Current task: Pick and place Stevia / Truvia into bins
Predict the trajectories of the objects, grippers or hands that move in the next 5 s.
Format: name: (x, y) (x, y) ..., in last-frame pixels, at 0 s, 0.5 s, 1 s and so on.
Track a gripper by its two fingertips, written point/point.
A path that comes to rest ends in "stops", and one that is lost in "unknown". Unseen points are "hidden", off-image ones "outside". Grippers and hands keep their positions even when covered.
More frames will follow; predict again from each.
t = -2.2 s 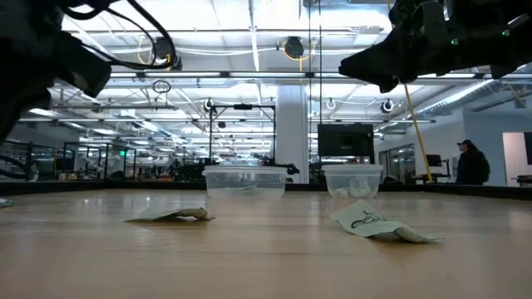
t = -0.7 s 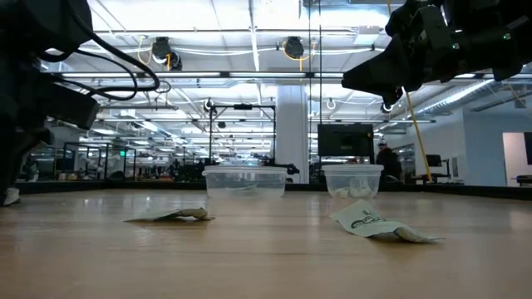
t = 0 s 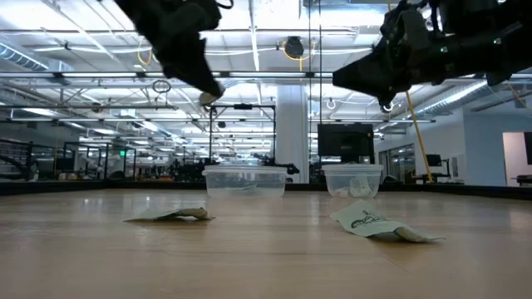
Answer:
small light green sweetener packet: (209, 96) (246, 151) (248, 167) (251, 183) (252, 190) stops
light green printed sweetener packet: (378, 223) (378, 223) (378, 223) (378, 223) (378, 223) (378, 223) (384, 224) (388, 225) (389, 227) (334, 214) (293, 105)
robot's left gripper: (218, 97)/(218, 96) (245, 140)/(247, 139) (245, 147)/(246, 147) (249, 46)/(247, 39) (258, 46)/(257, 40) (259, 37)/(259, 30) (262, 39)/(262, 32) (261, 39)/(262, 33) (261, 39)/(262, 33) (261, 39)/(262, 33) (259, 43)/(259, 37)
robot's right gripper: (337, 78)/(337, 83) (328, 94)/(329, 99) (327, 96)/(327, 100) (364, 80)/(356, 88) (380, 147)/(366, 156) (368, 208)/(359, 213) (362, 192)/(352, 200) (372, 206)/(362, 213) (384, 208)/(371, 215) (345, 205)/(345, 206) (311, 98)/(311, 98)

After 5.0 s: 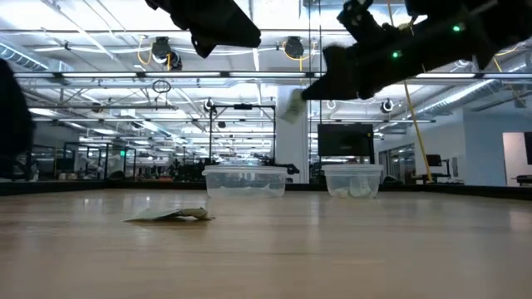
light green printed sweetener packet: (293, 105) (350, 159) (350, 184) stops
light green sweetener packet: (170, 215) (170, 215) (170, 215) (170, 215) (170, 215) (170, 215) (170, 215) (172, 216) (190, 194) (249, 105) (251, 151)
robot's left gripper: (259, 43)/(259, 37) (258, 45)/(257, 40) (258, 45)/(257, 39) (227, 71)/(225, 64) (186, 172)/(181, 166) (169, 200)/(165, 196) (186, 199)/(167, 199) (189, 241)/(166, 252) (215, 198)/(212, 199) (262, 102)/(263, 102) (258, 135)/(261, 133)
robot's right gripper: (311, 98)/(311, 98) (356, 149)/(356, 149) (351, 163)/(353, 162) (335, 132)/(339, 132) (343, 99)/(339, 104) (359, 88)/(351, 94) (360, 87)/(352, 93) (362, 90)/(353, 95) (361, 88)/(352, 94) (360, 86)/(351, 92) (380, 101)/(370, 106)

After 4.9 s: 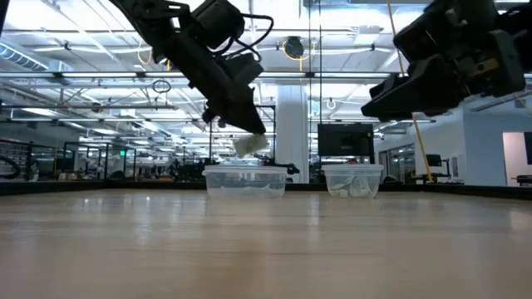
light green sweetener packet: (250, 145) (252, 179) (253, 186) stops
robot's left gripper: (262, 132)/(264, 131) (265, 125)/(269, 122) (223, 14)/(224, 9) (121, 14)/(121, 8) (126, 43)/(125, 37) (117, 34)/(116, 28) (135, 48)/(133, 42) (136, 66)/(133, 60) (136, 74)/(134, 68) stops
robot's right gripper: (376, 104)/(367, 109) (389, 82)/(379, 87) (401, 22)/(389, 33) (423, 25)/(412, 35) (434, 29)/(424, 39) (434, 43)/(424, 52) stops

